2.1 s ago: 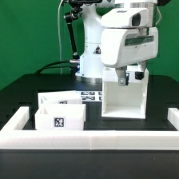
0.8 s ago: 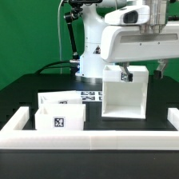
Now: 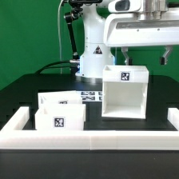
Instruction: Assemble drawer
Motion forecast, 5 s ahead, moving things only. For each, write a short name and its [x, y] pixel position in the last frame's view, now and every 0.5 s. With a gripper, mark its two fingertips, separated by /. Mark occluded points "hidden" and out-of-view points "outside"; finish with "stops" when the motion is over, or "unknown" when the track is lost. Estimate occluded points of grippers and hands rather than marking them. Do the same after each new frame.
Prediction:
white drawer cabinet: [125, 92] [125, 92] [125, 92] [125, 92] [125, 92] [125, 92] [126, 95] [129, 97] [133, 100] [138, 106] [140, 108]
gripper: [132, 65]/[160, 65] [135, 67]/[160, 66] [135, 72]/[160, 71] [138, 73]/[154, 73] [146, 73]/[147, 73] [146, 73]/[147, 73] [149, 76]/[150, 76] [154, 78]/[155, 78] [154, 79]/[156, 79] [163, 84]/[165, 84] [165, 85]/[167, 85]

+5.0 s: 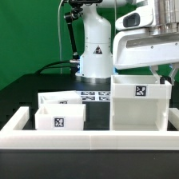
white drawer cabinet: [140, 108] [142, 106] [145, 105] [149, 104] [155, 104] [159, 106] [162, 108] stops
gripper: [165, 85]/[167, 85] [170, 86]/[172, 86] [170, 85]/[172, 85] [167, 86]/[168, 86] [165, 86]/[166, 87] [168, 88]/[169, 88] [171, 91]/[172, 91] [169, 90]/[175, 92] [164, 77]/outside [160, 74]/outside [146, 77]/outside

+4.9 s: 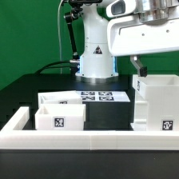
white drawer with knob: [60, 118] [60, 118] [60, 118] [60, 118] [60, 118] [60, 118] [60, 118] [60, 118] [60, 118] [61, 117] [64, 115]
gripper: [146, 76]/outside [133, 76]/[167, 72] [94, 78]/[126, 75] [91, 80]/[122, 77] [75, 95]/[104, 93] [70, 100]/[99, 98] [67, 114]/[95, 113] [69, 120]/[95, 119] [79, 120]/[85, 120] [81, 120]/[83, 120] [85, 114]/[87, 114]

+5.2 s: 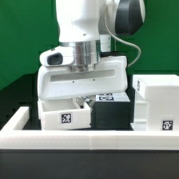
white drawer with knob: [65, 115] [77, 116] [84, 117] [92, 118] [104, 119] [110, 119] [117, 121] [120, 122] [120, 122] [123, 123] [129, 123]
gripper: [84, 114]/[86, 114] [89, 113]/[91, 113] [91, 114]/[92, 113] [94, 114]/[94, 113] [95, 115]/[95, 114] [106, 115]/[106, 114] [109, 116]/[109, 115] [110, 117]/[110, 117] [109, 118]/[109, 117] [114, 119]/[114, 118] [119, 118]/[119, 118]

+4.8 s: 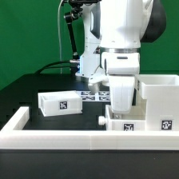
white drawer with knob: [127, 123] [132, 123] [131, 124] [131, 124] [131, 124] [131, 124] [136, 124] [140, 123] [144, 123] [150, 123] [155, 123]
gripper: [117, 118]/[116, 118] [122, 118]/[122, 118] [123, 118]/[122, 114] [119, 111]/[117, 103] [107, 108]/[105, 99] [94, 118]/[93, 108] [110, 125]/[107, 114] [116, 126]/[112, 115] [120, 126]/[114, 116] [122, 127]/[116, 117] [136, 127]/[129, 116]

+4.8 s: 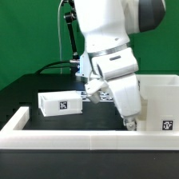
white drawer tray: [60, 103] [60, 103] [60, 103] [60, 103] [60, 103] [60, 103] [60, 103] [60, 103] [60, 103] [61, 103] [66, 103]
gripper: [131, 127]/[125, 117] [128, 127]/[123, 116] [91, 119]/[93, 109] [78, 104]/[82, 95] [75, 105]/[84, 96] [61, 99]/[81, 92] [60, 96]/[83, 91] [62, 97]/[84, 93] [64, 104]/[85, 100] [67, 105]/[82, 103] [75, 104]/[77, 104]

